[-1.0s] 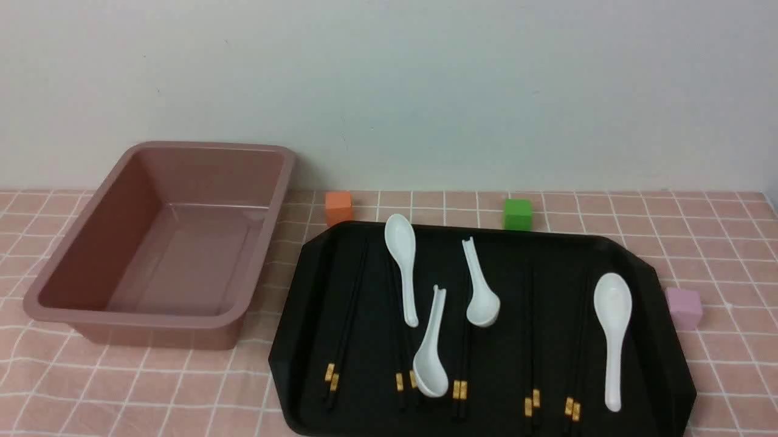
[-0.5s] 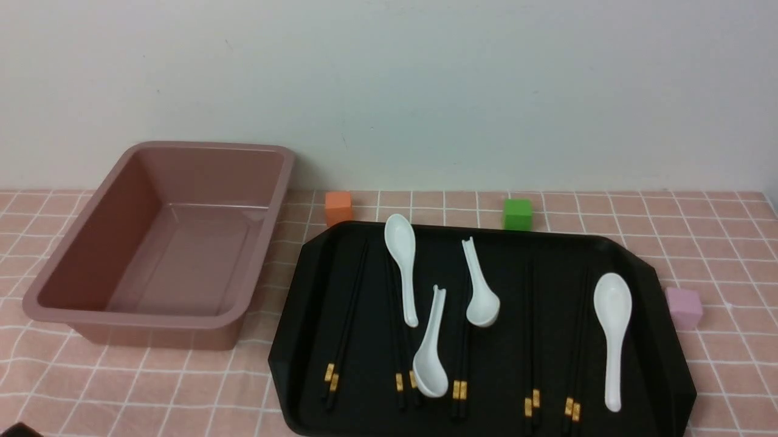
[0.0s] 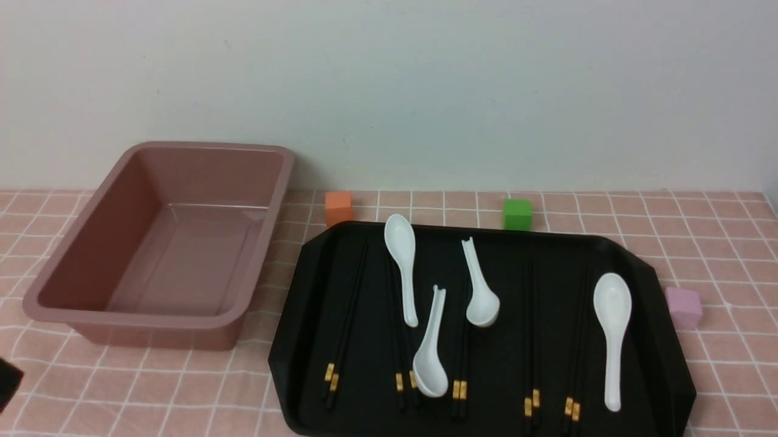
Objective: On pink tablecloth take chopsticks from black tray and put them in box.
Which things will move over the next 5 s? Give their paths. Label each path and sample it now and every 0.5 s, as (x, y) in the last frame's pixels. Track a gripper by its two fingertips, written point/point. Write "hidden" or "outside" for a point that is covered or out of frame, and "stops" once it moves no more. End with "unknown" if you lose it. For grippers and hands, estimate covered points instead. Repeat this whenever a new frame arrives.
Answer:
black chopstick with gold band: (344, 318) (344, 318) (344, 318) (344, 318) (344, 318) (344, 318) (334, 281) (318, 220) (288, 184) (201, 246) (195, 264)
black chopstick with gold band: (348, 324) (348, 324) (348, 324) (348, 324) (348, 324) (348, 324) (338, 287) (321, 226) (294, 190) (224, 251) (210, 263)
robot's left gripper: (6, 374)/(7, 371) (214, 360)/(214, 360) (324, 368)/(324, 368) (342, 360)/(342, 360) (340, 367)/(362, 373) (324, 361)/(357, 368) (321, 362)/(352, 369) (334, 360)/(346, 362) (226, 223)/(240, 223) (161, 259)/(188, 257) (55, 143)/(68, 140)

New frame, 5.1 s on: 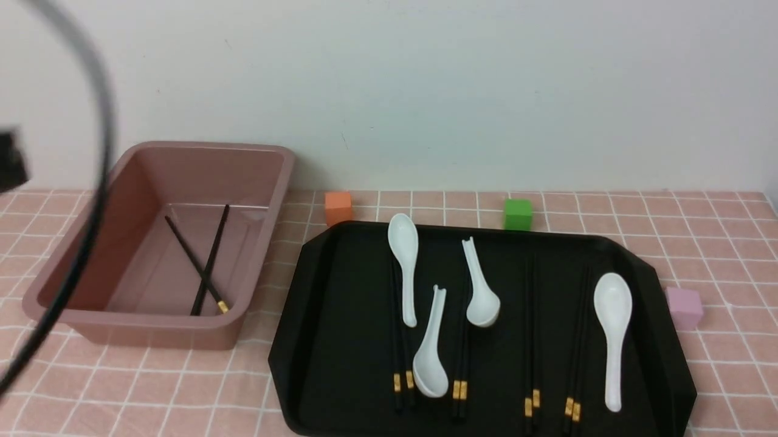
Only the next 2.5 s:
robot's left gripper: (11, 172)/(11, 172) outside outside outside outside outside

